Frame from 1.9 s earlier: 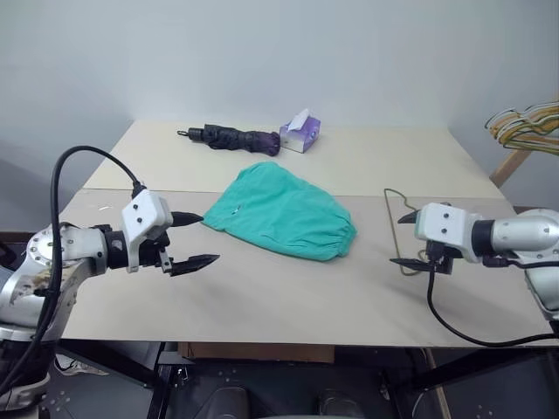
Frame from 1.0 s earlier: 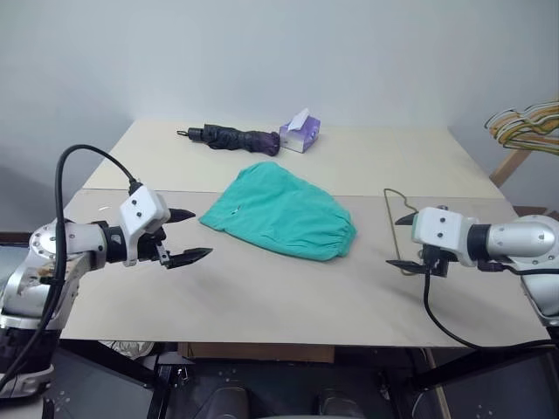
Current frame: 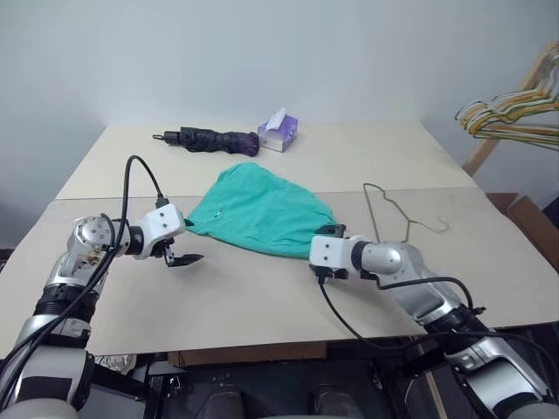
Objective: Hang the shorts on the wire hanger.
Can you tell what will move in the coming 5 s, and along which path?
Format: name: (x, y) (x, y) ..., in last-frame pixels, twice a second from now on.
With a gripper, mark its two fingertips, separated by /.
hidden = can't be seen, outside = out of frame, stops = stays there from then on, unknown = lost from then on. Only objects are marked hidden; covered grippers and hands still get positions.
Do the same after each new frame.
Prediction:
turquoise shorts: (261, 213) (267, 216) (276, 228) (273, 232) (269, 229) (265, 226) (260, 191) (253, 220) (246, 250) (242, 256) (240, 257)
left gripper: (195, 224)/(204, 257) (192, 230)/(202, 262) (204, 228)/(213, 259) (215, 233)/(220, 255) (212, 215)/(215, 228) (209, 197)/(211, 202) (198, 167)/(200, 171) (188, 247)/(190, 251) (178, 327)/(179, 331) (192, 301)/(195, 317) (228, 241)/(236, 279)
right gripper: (314, 232)/(309, 262) (318, 249)/(317, 256) (337, 267)/(338, 271) (334, 264)/(336, 267) (333, 227)/(334, 230) (331, 190)/(331, 194) (333, 150)/(333, 155) (326, 208)/(327, 213) (319, 267)/(322, 271) (343, 251)/(343, 264) (375, 206)/(375, 226)

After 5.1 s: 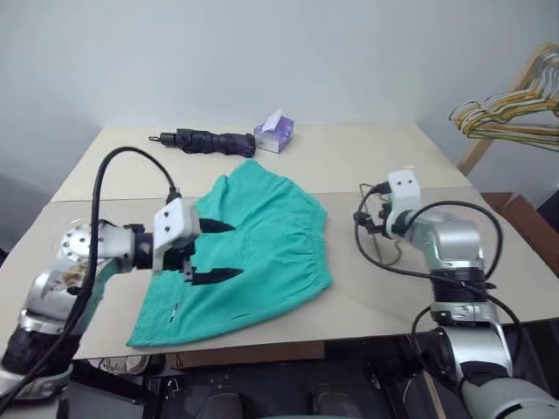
turquoise shorts: (239, 258) (228, 261) (228, 261) (230, 259) (234, 258) stops
green wire hanger: (390, 223) (379, 221) (379, 220) (356, 177) (288, 150) (274, 158) (273, 161) (238, 115) (233, 119) (232, 117) (229, 114)
left gripper: (236, 229)/(244, 271) (244, 228)/(252, 271) (246, 228)/(254, 271) (252, 184)/(272, 198) (261, 141)/(266, 143) (259, 146)/(263, 149) (263, 155)/(266, 157) (223, 105)/(227, 108) (206, 111)/(210, 115) (206, 109)/(210, 112) (201, 103)/(205, 107)
right gripper: (382, 196)/(382, 218) (369, 226)/(379, 243) (375, 227)/(377, 232) (350, 205)/(352, 209) (308, 201)/(306, 204) (301, 206)/(298, 212) (307, 203)/(296, 218) (338, 209)/(328, 237) (287, 219)/(286, 241) (281, 217)/(277, 237) (275, 221)/(273, 227)

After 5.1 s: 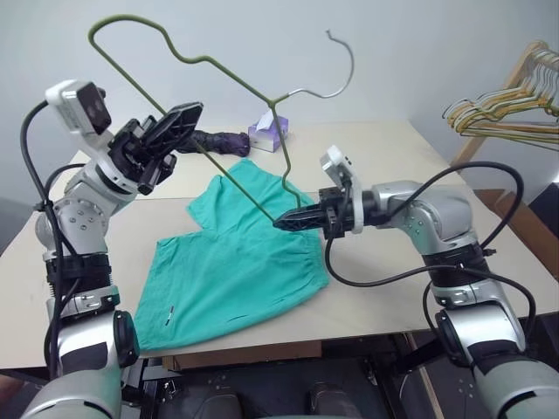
turquoise shorts: (235, 258) (237, 258) (236, 258) (231, 260) (230, 260) (229, 260) (232, 260) (235, 259) (244, 252) (250, 241) (235, 247)
green wire hanger: (228, 113) (264, 112) (338, 161) (383, 247) (368, 256) (349, 252) (347, 242) (338, 232) (333, 215) (329, 185) (292, 195)
left gripper: (200, 102)/(204, 106) (226, 136)/(232, 151) (221, 196)/(238, 220) (237, 208)/(252, 237) (238, 212)/(251, 242) (237, 212)/(251, 241) (238, 214)/(252, 244) (239, 216)/(254, 246) (237, 215)/(254, 245) (240, 211)/(257, 242) (204, 163)/(216, 202)
right gripper: (274, 222)/(273, 225) (288, 213)/(286, 217) (350, 236)/(349, 239) (395, 305)/(395, 309) (384, 315)/(383, 318) (375, 316)/(374, 319) (382, 298)/(382, 301) (378, 278)/(378, 282) (362, 263)/(362, 266) (352, 244)/(352, 247) (330, 243)/(330, 245)

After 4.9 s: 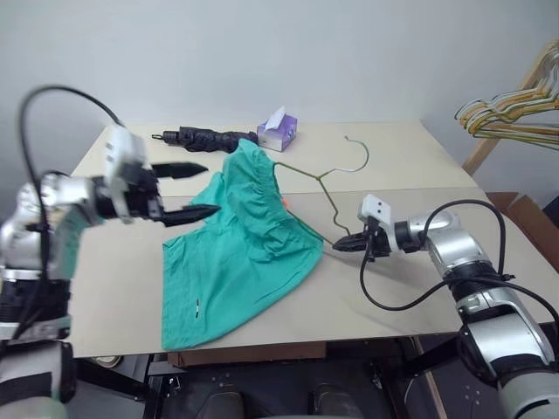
turquoise shorts: (238, 245) (223, 253) (216, 258) (213, 261) (211, 262) (209, 260) (203, 257) (200, 254) (204, 251) (224, 247) (236, 245)
green wire hanger: (299, 194) (267, 198) (250, 206) (242, 213) (240, 210) (235, 197) (228, 183) (226, 170) (228, 167) (229, 180) (231, 189)
left gripper: (209, 169)/(222, 208) (185, 138)/(193, 178) (206, 176)/(201, 212) (203, 198)/(201, 218) (199, 209)/(200, 214) (193, 201)/(194, 204) (185, 188)/(187, 191) (183, 178)/(184, 181) (184, 176)/(185, 179) (185, 187)/(187, 191) (184, 194)/(186, 197)
right gripper: (333, 245)/(333, 248) (317, 232)/(317, 236) (307, 238)/(307, 242) (303, 243)/(303, 246) (302, 226)/(300, 237) (299, 204)/(291, 224) (295, 215)/(280, 230) (279, 226)/(267, 235) (275, 227)/(274, 230) (302, 209)/(300, 211) (316, 200)/(315, 204)

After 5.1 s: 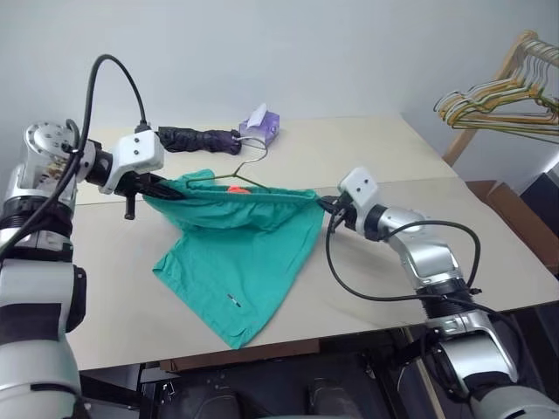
turquoise shorts: (238, 245) (245, 240) (245, 241) (247, 239) (248, 239) (252, 241) (254, 241) (294, 237) (358, 230) (422, 224) (459, 219)
green wire hanger: (231, 191) (239, 190) (242, 186) (243, 184) (246, 184) (249, 184) (252, 183) (310, 183) (406, 183) (501, 182) hidden
left gripper: (184, 195)/(186, 198) (193, 197)/(195, 201) (199, 190)/(201, 194) (200, 188)/(201, 192) (201, 186)/(203, 190) (202, 186)/(204, 189) (203, 174)/(211, 190) (214, 161)/(227, 189) (232, 152)/(247, 185) (250, 144)/(268, 181) (255, 143)/(272, 184)
right gripper: (318, 199)/(317, 203) (307, 178)/(306, 182) (300, 186)/(299, 189) (303, 169)/(294, 192) (310, 169)/(300, 200) (304, 179)/(294, 200) (300, 185)/(291, 198) (344, 186)/(338, 194) (419, 183)/(414, 190) (493, 180)/(490, 185) outside

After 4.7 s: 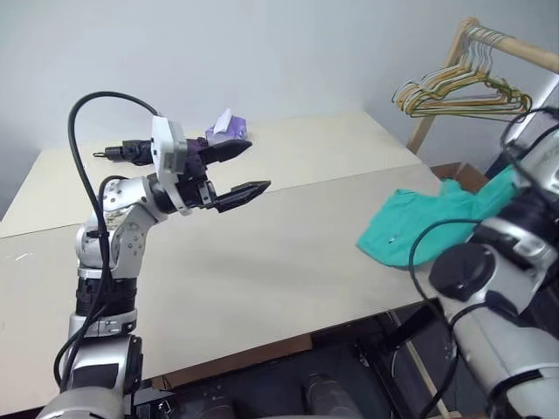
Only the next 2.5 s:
turquoise shorts: (447, 218) (467, 219) (488, 220) (498, 222) (498, 222) (503, 232)
left gripper: (253, 143)/(272, 182) (256, 144)/(273, 184) (259, 144)/(274, 186) (259, 143)/(274, 187) (258, 143)/(273, 186) (246, 157)/(263, 195)
right gripper: (530, 161)/(527, 166) outside outside outside outside (431, 162)/(472, 157)

